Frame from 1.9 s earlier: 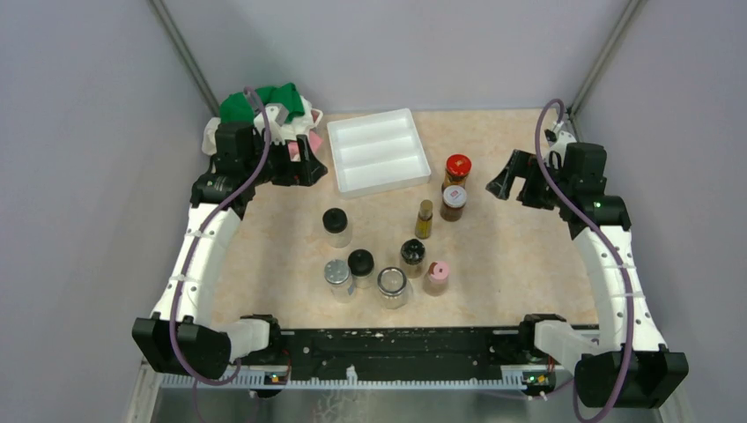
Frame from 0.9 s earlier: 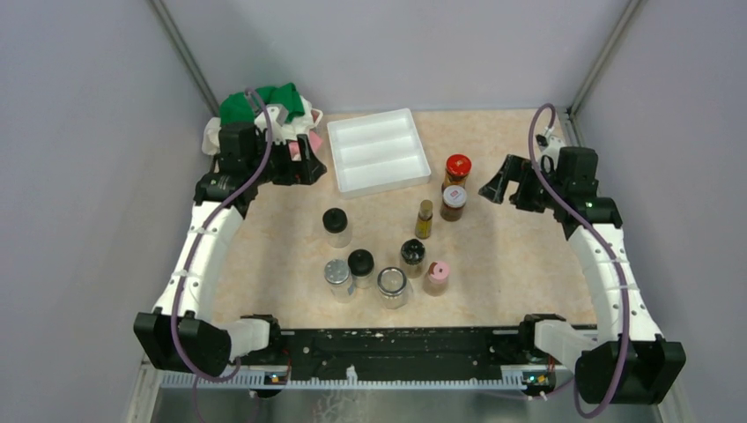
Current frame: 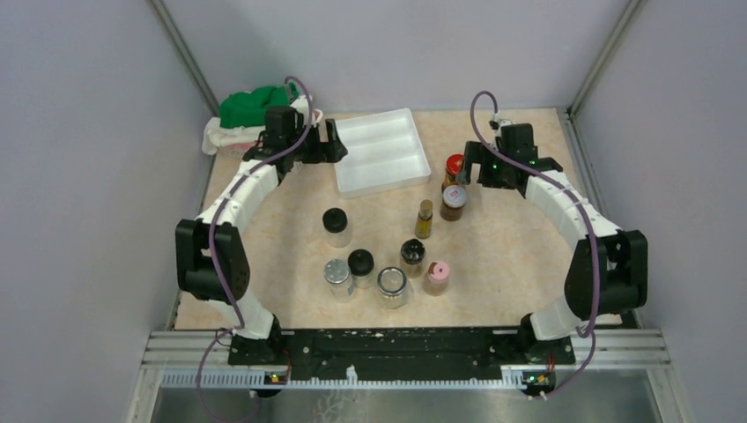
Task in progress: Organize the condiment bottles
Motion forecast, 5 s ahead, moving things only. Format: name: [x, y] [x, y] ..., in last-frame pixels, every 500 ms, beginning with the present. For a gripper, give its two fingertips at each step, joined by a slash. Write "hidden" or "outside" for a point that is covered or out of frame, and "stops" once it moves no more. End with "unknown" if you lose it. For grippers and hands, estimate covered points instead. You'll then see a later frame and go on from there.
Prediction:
white compartment tray: [378, 152] [378, 152] [378, 152] [378, 152] [378, 152] [380, 155] [384, 165] [387, 178] stops
red-lidded sauce jar: [456, 172] [454, 172] [454, 173] [456, 174] [458, 174] [466, 180] [469, 181] [469, 178] [464, 162] [440, 143] [426, 134]
robot's left gripper: [319, 151]/[346, 151] [346, 144]/[373, 149] [361, 153]/[386, 158] [373, 161]/[390, 164] [374, 166]/[394, 170] [374, 177]/[393, 182] [378, 192]/[396, 197] [377, 205]/[395, 212] [371, 163]/[400, 174] [353, 152]/[384, 161] [353, 169]/[382, 179]
robot's right gripper: [457, 178]/[488, 182] [441, 168]/[471, 169] [442, 169]/[464, 168] [445, 167]/[468, 167] [447, 167]/[469, 166] [452, 173]/[475, 173] [456, 174]/[480, 173] [457, 173]/[481, 172] [453, 151]/[478, 151] [430, 140]/[451, 139] [414, 127]/[433, 126]

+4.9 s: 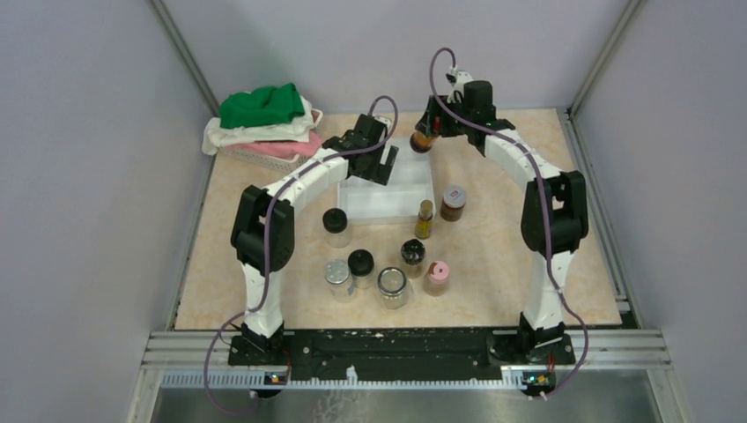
clear bottle with black spout cap: [336, 227] [336, 227] [336, 227] [336, 227] [336, 227] [336, 227] [336, 227] [336, 227] [336, 227] [336, 226] [339, 200]
robot's left gripper: [353, 169]/[382, 178] [354, 171]/[382, 180] [354, 169]/[383, 179] [354, 172]/[382, 181] [354, 173]/[382, 183] [341, 168]/[372, 178] [313, 205]/[345, 211] [314, 224]/[345, 228] [319, 218]/[349, 220] [323, 219]/[346, 221] [324, 197]/[347, 200]
robot's right gripper: [416, 127]/[435, 126] [405, 139]/[422, 139] [410, 139]/[430, 137] [416, 141]/[436, 137] [404, 142]/[430, 135] [421, 120]/[452, 112] [436, 159]/[467, 153] [440, 161]/[472, 156] [441, 171]/[473, 165] [441, 176]/[472, 171] [442, 179]/[474, 173]

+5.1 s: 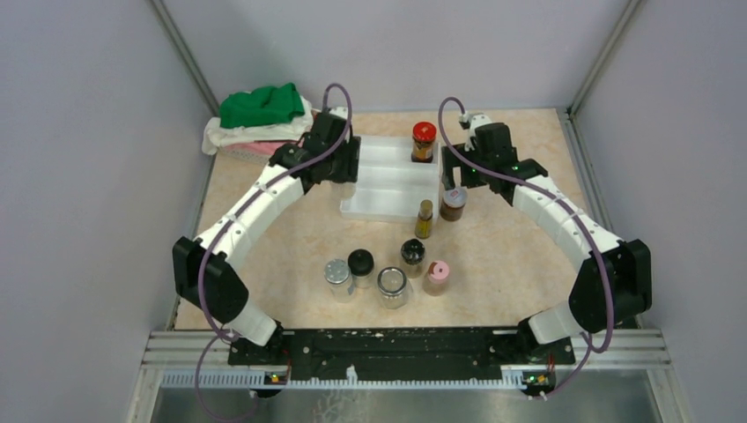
clear bottle with black spout cap: [342, 180] [364, 164] [364, 145] stops
white-lidded brown jar: [453, 203] [453, 203] [453, 203] [453, 203] [453, 203] [453, 203] [452, 203] [451, 203] [457, 203] [449, 176] [429, 170]
robot's left gripper: [328, 170]/[352, 173] [353, 151]/[374, 156] [353, 134]/[375, 138] [357, 133]/[377, 138] [352, 136]/[372, 139] [353, 137]/[377, 142] [346, 135]/[373, 141] [333, 158]/[362, 162] [330, 185]/[359, 189] stops
robot's right gripper: [443, 179]/[475, 173] [451, 181]/[482, 176] [449, 183]/[479, 179] [449, 186]/[478, 182] [448, 191]/[478, 187] [447, 191]/[478, 187] [441, 196]/[471, 192] [441, 204]/[464, 201] [449, 203]/[469, 200] [443, 172]/[464, 169] [421, 168]/[439, 166]

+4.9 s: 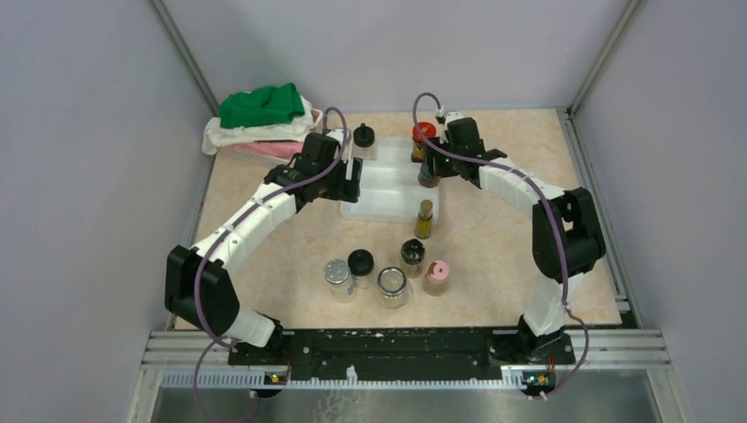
slim yellow bottle: [424, 219] [424, 219] [424, 219] [424, 219] [424, 219] [424, 219] [424, 219] [428, 221] [422, 216] [397, 139] [397, 147]
robot's left gripper: [329, 188]/[358, 193] [332, 185]/[361, 190] [346, 186]/[372, 191] [369, 196]/[394, 204] [395, 217]/[417, 232] [411, 212]/[432, 228] [424, 202]/[442, 215] [430, 202]/[439, 208] [425, 196]/[434, 202] [397, 116]/[407, 121] [395, 126]/[405, 130]
robot's right gripper: [423, 170]/[442, 167] [417, 172]/[436, 169] [419, 172]/[439, 169] [416, 166]/[444, 162] [449, 131]/[481, 134] [451, 147]/[481, 150] [452, 154]/[482, 157] [455, 159]/[484, 163] [456, 163]/[484, 167] [457, 167]/[486, 171] [458, 171]/[486, 176]

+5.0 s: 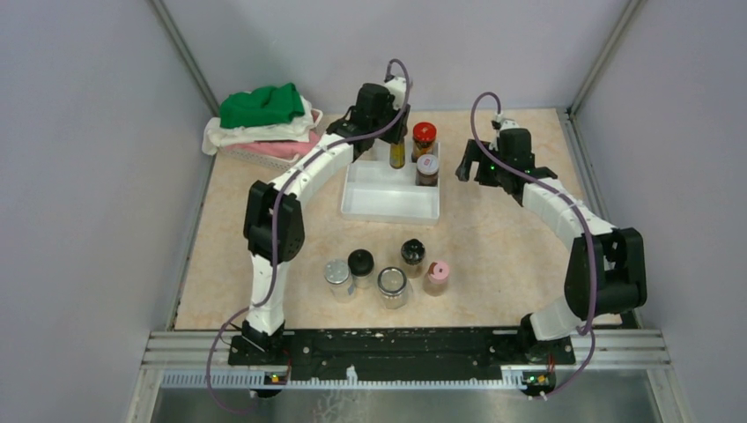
robot's left gripper: [396, 126]/[405, 130] [397, 122]/[406, 126] [389, 122]/[398, 125] [391, 122]/[400, 125] [386, 118]/[409, 126] [380, 106]/[402, 113] [359, 163]/[380, 169] [351, 206]/[371, 212] [333, 244]/[359, 251] [325, 280]/[350, 285] [329, 279]/[353, 282]
robot's right gripper: [458, 171]/[486, 176] [457, 173]/[485, 177] [456, 181]/[483, 185] [455, 180]/[482, 184] [454, 179]/[480, 183] [444, 192]/[468, 193] [429, 201]/[456, 196] [436, 212]/[463, 207] [434, 219]/[461, 214] [430, 219]/[456, 215] [432, 224]/[458, 220]

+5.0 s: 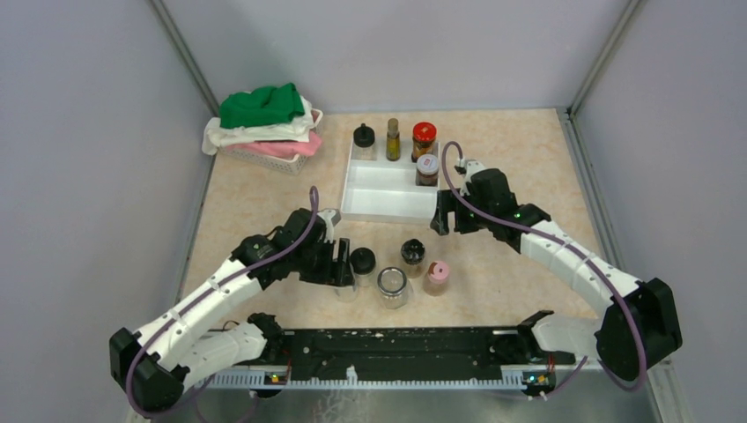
silver-lidded shaker with blue label: [343, 279] [346, 272] [344, 265] [340, 258] [351, 213] [367, 169] [361, 162] stops
robot's left gripper: [329, 278]/[353, 281] [332, 271]/[358, 274] [325, 264]/[352, 265] [329, 255]/[351, 256] [338, 212]/[362, 214] [357, 165]/[378, 169] [350, 160]/[370, 163] [354, 161]/[379, 164] [348, 159]/[378, 163] [346, 170]/[368, 173] [356, 216]/[369, 218]
robot's right gripper: [432, 224]/[458, 220] [432, 228]/[459, 224] [433, 232]/[459, 227] [432, 231]/[459, 225] [432, 231]/[459, 225] [432, 231]/[458, 225] [429, 233]/[455, 227] [427, 232]/[453, 226] [426, 232]/[451, 227] [444, 222]/[471, 218] [420, 255]/[441, 243]

